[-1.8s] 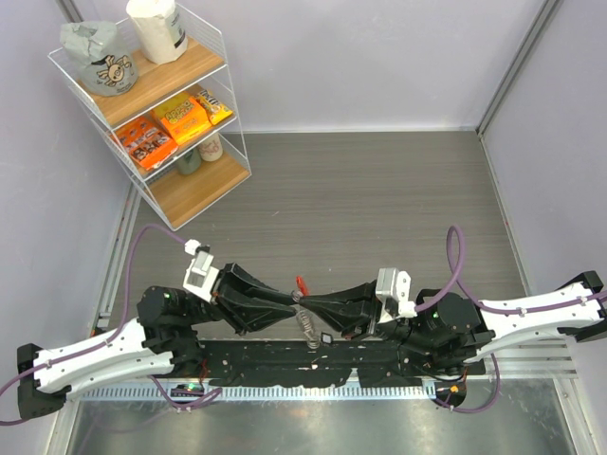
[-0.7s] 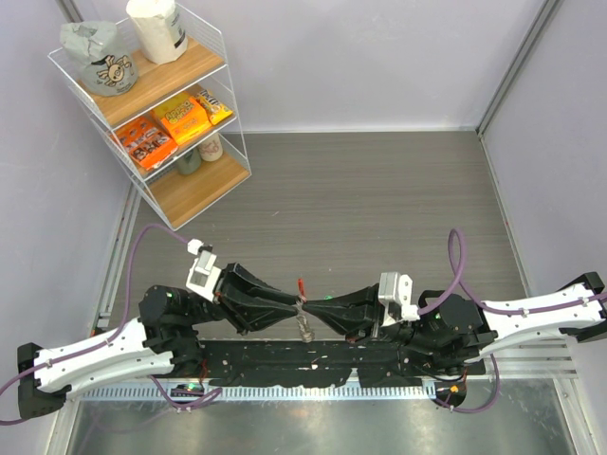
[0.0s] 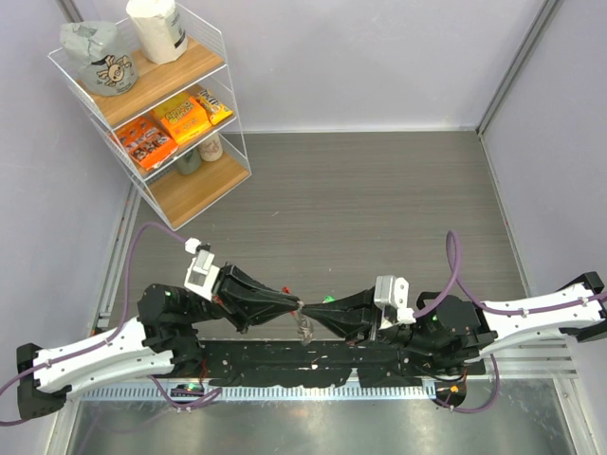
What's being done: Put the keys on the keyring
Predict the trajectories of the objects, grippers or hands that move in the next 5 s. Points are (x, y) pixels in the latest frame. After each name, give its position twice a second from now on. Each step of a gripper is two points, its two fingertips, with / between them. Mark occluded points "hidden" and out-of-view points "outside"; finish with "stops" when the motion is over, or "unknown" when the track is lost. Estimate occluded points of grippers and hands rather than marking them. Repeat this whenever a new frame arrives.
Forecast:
metal keyring holder with red handle: (301, 317) (300, 316) (301, 317) (307, 322) (310, 321) (309, 327) (309, 333) (311, 335) (317, 326) (323, 315) (320, 293)
key with black tag: (305, 347) (298, 332) (302, 337) (312, 353) (312, 353) (311, 358) (310, 363) (311, 365) (326, 355) (342, 341) (314, 328)
robot's left gripper: (299, 301)/(299, 301) (302, 305)/(302, 305) (305, 308)/(305, 308) (305, 307)/(305, 307) (308, 307)/(308, 307) (309, 315)/(309, 315) (311, 321)/(311, 321) (311, 323)/(311, 323) (308, 321)/(308, 321) (286, 301)/(283, 316) (293, 299)/(290, 314)
robot's right gripper: (303, 308)/(303, 307) (307, 306)/(308, 305) (309, 312)/(310, 307) (310, 316)/(313, 304) (319, 320)/(323, 302) (319, 324)/(322, 303) (320, 330)/(322, 309) (315, 325)/(316, 317) (313, 321)/(313, 319) (322, 306)/(322, 305) (329, 280)/(330, 279)

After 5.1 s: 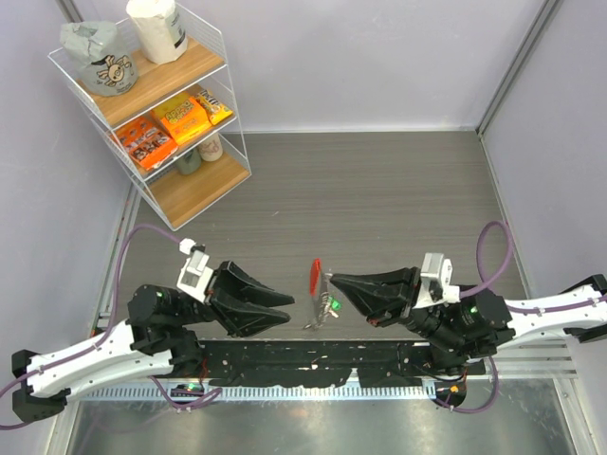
metal keyring holder with red handle: (319, 289) (338, 272) (351, 275) (363, 278) (362, 280) (379, 275) (378, 279) (378, 279) (377, 279) (373, 286) (365, 295)
key with black tag: (309, 326) (317, 312) (337, 307) (358, 302) (341, 301) (369, 301) (372, 308) (368, 306) (364, 304) (361, 306) (353, 318)
robot's left gripper: (293, 299)/(290, 313) (303, 296)/(300, 311) (307, 286)/(308, 304) (306, 293)/(321, 307) (310, 292)/(330, 303) (316, 290)/(336, 301) (318, 291)/(334, 301) (323, 295)/(329, 299) (324, 297)/(324, 297) (332, 301)/(332, 301) (329, 302)/(329, 302)
robot's right gripper: (332, 276)/(333, 275) (352, 255)/(352, 254) (361, 250)/(362, 250) (375, 255)/(376, 255) (375, 263)/(376, 263) (387, 260)/(388, 260) (387, 261)/(388, 260) (388, 262)/(388, 261) (386, 263)/(387, 262) (385, 266)/(385, 265) (369, 282)/(370, 282)

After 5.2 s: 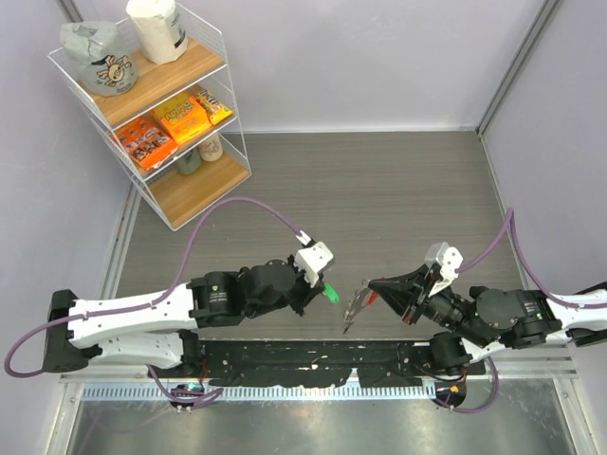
metal keyring holder with red handle: (360, 299) (359, 297) (361, 294) (359, 294) (349, 305) (341, 307) (333, 307) (331, 298) (329, 295) (330, 291) (329, 291)
key with green tag: (328, 292) (310, 282) (300, 278) (307, 290) (321, 301) (319, 305) (321, 305) (321, 297) (322, 295) (320, 294) (318, 292)
key with black tag: (347, 327) (349, 329) (351, 322) (352, 317) (340, 325) (337, 324) (322, 341) (332, 328) (323, 323) (323, 311) (321, 308)
robot's left gripper: (324, 287)/(324, 287) (303, 273)/(303, 273) (295, 272)/(295, 272) (308, 283)/(308, 283) (321, 291)/(321, 291) (320, 299)/(320, 299) (323, 298)/(323, 298) (322, 291)/(322, 291) (326, 289)/(326, 289) (325, 284)/(325, 284) (314, 284)/(314, 284)
robot's right gripper: (369, 283)/(369, 282) (369, 281)/(369, 280) (369, 279)/(369, 279) (364, 283)/(364, 282) (353, 293)/(354, 292) (348, 293)/(349, 292) (340, 286)/(340, 285) (338, 280)/(339, 280) (337, 274)/(338, 273) stops

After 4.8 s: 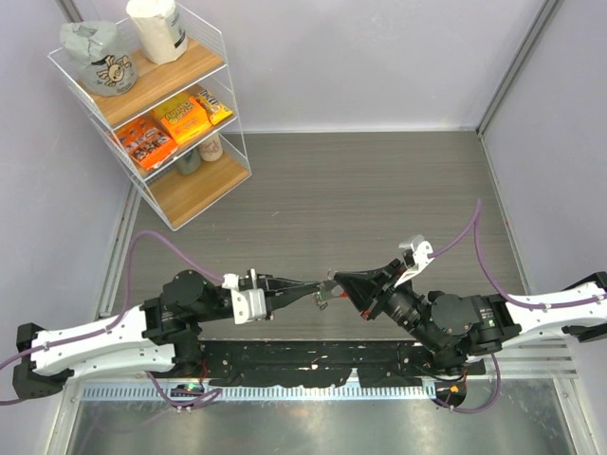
metal keyring holder with red handle: (330, 289) (328, 292) (332, 294) (334, 294) (334, 295) (333, 294) (331, 293) (332, 297) (334, 308) (334, 322) (335, 322)
key with green tag: (319, 293) (317, 291) (327, 288) (332, 288) (332, 288) (331, 287) (329, 285) (331, 289) (331, 299) (331, 313) (332, 320)
key with black tag: (322, 305) (320, 311) (331, 322) (336, 327) (334, 328) (330, 324) (325, 321) (325, 321) (324, 334) (322, 350) (325, 350)
robot's left gripper: (319, 286)/(319, 286) (320, 281)/(320, 281) (328, 280)/(328, 280) (332, 283)/(332, 283) (332, 279)/(332, 279) (330, 275)/(330, 275) (330, 276)/(330, 276) (332, 276)/(332, 276) (331, 288)/(331, 288) (325, 305)/(325, 305) (321, 310)/(321, 312)
robot's right gripper: (337, 274)/(338, 274) (336, 277)/(337, 276) (338, 277)/(339, 276) (339, 276)/(339, 276) (338, 276)/(339, 276) (337, 277)/(338, 277) (338, 280)/(339, 279) (338, 285)/(338, 285) (340, 291)/(341, 291) (340, 306)/(340, 306) (340, 310)/(340, 310)

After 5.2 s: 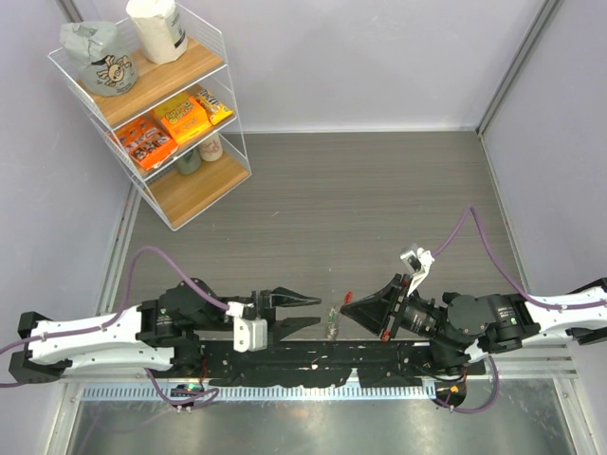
metal keyring holder with red handle: (337, 317) (334, 324) (334, 324) (339, 319) (333, 328) (328, 334) (333, 327) stops
key with black tag: (330, 344) (323, 358) (321, 355) (334, 348) (323, 354) (316, 357) (330, 351) (324, 358) (320, 359) (320, 358) (326, 355)
robot's left gripper: (320, 303)/(320, 318) (326, 301)/(326, 320) (331, 303)/(331, 322) (334, 311)/(334, 311) (333, 306)/(333, 306) (333, 301)/(333, 301) (330, 298)/(330, 301) (322, 299)/(323, 322) (327, 311)/(326, 333) (327, 310)/(326, 331) (325, 306)/(325, 328)

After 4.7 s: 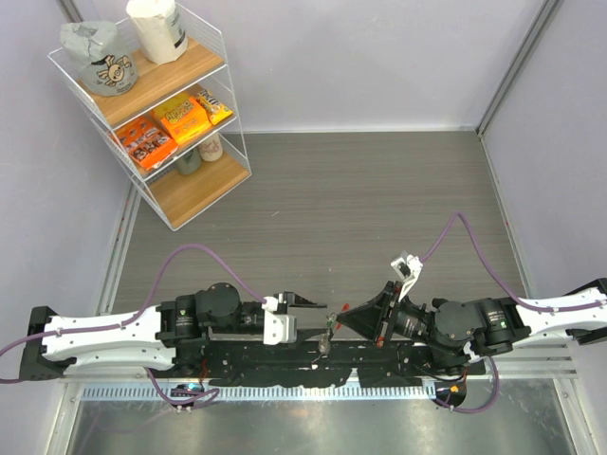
metal keyring holder with red handle: (331, 330) (332, 329) (340, 333) (338, 331) (336, 328) (334, 324) (327, 320) (318, 317) (320, 312) (324, 302) (319, 287)
key with green tag: (330, 324) (329, 325) (331, 326) (332, 323) (335, 317) (339, 309) (337, 300) (335, 290) (330, 284) (324, 276) (321, 263)
key with black tag: (321, 357) (329, 353) (340, 349) (342, 358) (335, 350) (324, 334) (309, 337) (294, 342) (308, 338) (320, 321) hidden
robot's left gripper: (326, 308)/(326, 329) (322, 304)/(323, 326) (328, 305)/(328, 326) (332, 312)/(331, 329) (334, 322)/(334, 322) (331, 310)/(331, 310) (332, 306)/(332, 306) (328, 302)/(328, 302) (320, 287)/(320, 287) (315, 282)/(315, 282) (314, 267)/(314, 267)
robot's right gripper: (337, 317)/(337, 317) (337, 318)/(337, 317) (336, 318)/(336, 318) (336, 318)/(336, 318) (336, 318)/(336, 317) (335, 317)/(335, 317) (334, 316)/(334, 315) (336, 313)/(336, 312) (339, 318)/(343, 314) (332, 309)/(339, 301) (317, 305)/(327, 290)

